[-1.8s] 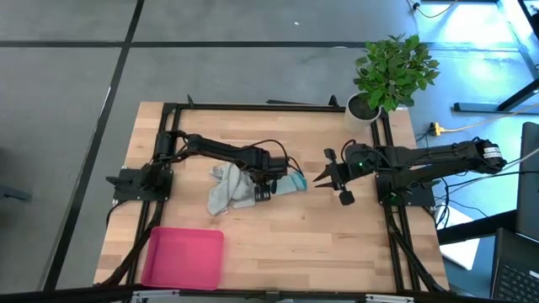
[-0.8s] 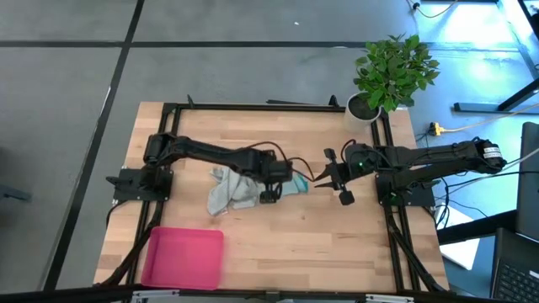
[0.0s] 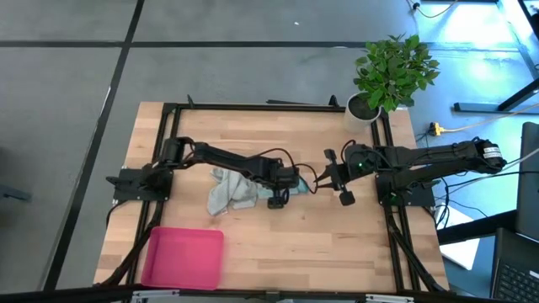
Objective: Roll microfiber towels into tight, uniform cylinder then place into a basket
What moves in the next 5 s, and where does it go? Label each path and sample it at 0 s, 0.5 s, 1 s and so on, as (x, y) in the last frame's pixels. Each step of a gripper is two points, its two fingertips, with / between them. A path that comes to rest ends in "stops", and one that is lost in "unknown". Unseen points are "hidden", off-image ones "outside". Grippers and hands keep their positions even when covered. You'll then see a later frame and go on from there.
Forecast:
rolled blue towel: (282, 185) (282, 185) (282, 185) (282, 185) (282, 187) (274, 189) (266, 191) (244, 206) (213, 239) (197, 262) (190, 275)
robot's left gripper: (282, 177)/(283, 197) (279, 177)/(280, 196) (279, 176)/(280, 196) (278, 177)/(280, 196) (279, 184)/(280, 193) (279, 187)/(279, 189) (265, 189)/(265, 191) (242, 202)/(242, 204) (206, 240)/(206, 241) (189, 270)/(190, 271) (186, 276)/(186, 278)

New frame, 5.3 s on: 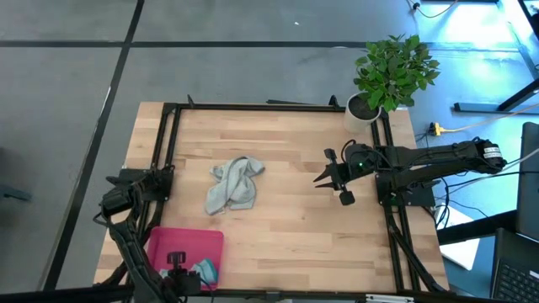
robot's left gripper: (186, 277)/(186, 278) (185, 275)/(184, 277) (184, 270)/(184, 272) (185, 271)/(185, 274) (186, 265)/(184, 278) (190, 258)/(188, 272) (192, 249)/(192, 263) (192, 247)/(192, 261) (197, 259)/(195, 273) (199, 248)/(197, 262) (205, 246)/(203, 260)

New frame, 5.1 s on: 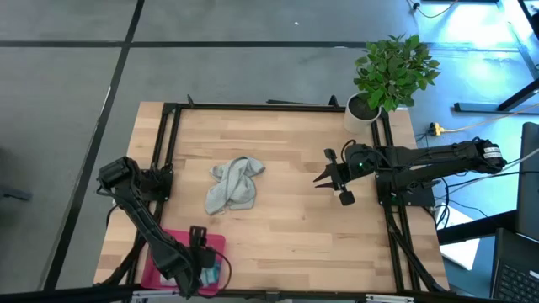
robot's left gripper: (206, 247)/(204, 261) (207, 254)/(205, 268) (207, 248)/(205, 262) (211, 215)/(214, 228) (216, 189)/(219, 201) stops
robot's right gripper: (315, 187)/(314, 182) (315, 187)/(314, 182) (315, 187)/(314, 182) (315, 187)/(314, 182) (315, 187)/(314, 182) (315, 187)/(313, 182) (309, 185)/(308, 181) (297, 177)/(296, 167) (275, 184)/(274, 173) (259, 181)/(258, 171) (258, 172)/(258, 166)

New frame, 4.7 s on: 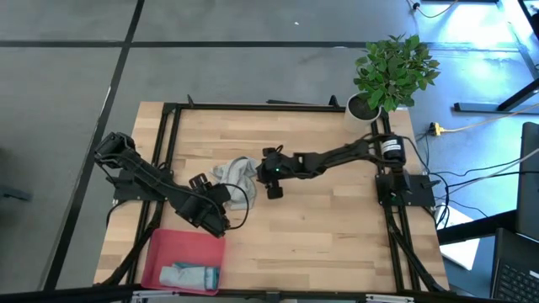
gray microfiber towel: (233, 184) (234, 184) (235, 184) (246, 182) (252, 181) (252, 181) (252, 181) (252, 180) (254, 177) (261, 170) (264, 152)
robot's left gripper: (216, 192)/(222, 203) (216, 192)/(222, 203) (216, 192)/(223, 203) (217, 194)/(224, 205) (219, 189)/(226, 198) (220, 186)/(227, 195) (216, 183)/(223, 192) (221, 183)/(224, 187) (223, 179)/(223, 179) (215, 156)/(215, 156) (207, 123)/(207, 123)
robot's right gripper: (257, 181)/(256, 170) (257, 174)/(257, 171) (260, 161)/(260, 161) (272, 146)/(272, 145) (272, 150)/(272, 149) (272, 150)/(272, 149) (271, 150)/(271, 149) (271, 150)/(271, 149) (278, 144)/(278, 144) (293, 131)/(293, 131) (310, 111)/(310, 111)

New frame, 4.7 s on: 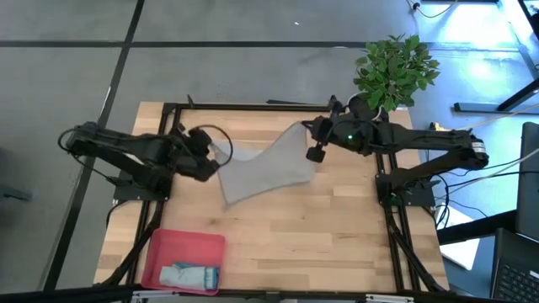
gray microfiber towel: (264, 166) (264, 141) (263, 115) (268, 137) (262, 154) (261, 166) (261, 168) (261, 170) (260, 167) (259, 163) (260, 162)
robot's left gripper: (210, 143)/(210, 143) (202, 109)/(202, 109) (201, 97)/(201, 97) (215, 126)/(215, 126) (214, 164)/(214, 164) (218, 194)/(218, 194) (214, 211)/(214, 211) (216, 197)/(216, 197) (216, 174)/(216, 174) (215, 161)/(215, 161) (210, 155)/(210, 155)
robot's right gripper: (301, 123)/(302, 122) (314, 100)/(314, 99) (317, 92)/(317, 92) (315, 123)/(315, 123) (314, 159)/(314, 159) (312, 184)/(312, 184) (316, 199)/(316, 199) (313, 181)/(313, 180) (313, 154)/(313, 154) (307, 143)/(307, 143) (306, 137)/(306, 137)

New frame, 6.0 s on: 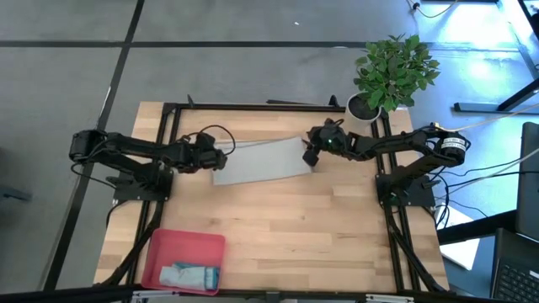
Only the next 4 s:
robot's left gripper: (209, 144)/(213, 146) (217, 158)/(219, 161) (220, 166)/(222, 168) (220, 174)/(223, 176) (236, 189)/(238, 192) (231, 172)/(233, 175) (226, 175)/(228, 178) (235, 189)/(237, 192) (243, 190)/(245, 194)
robot's right gripper: (302, 140)/(306, 133) (294, 181)/(294, 174) (294, 184)/(295, 176) (293, 169)/(295, 162) (290, 158)/(294, 150) (280, 173)/(282, 165) (281, 178)/(283, 171) (283, 168)/(286, 160) (282, 161)/(285, 154)

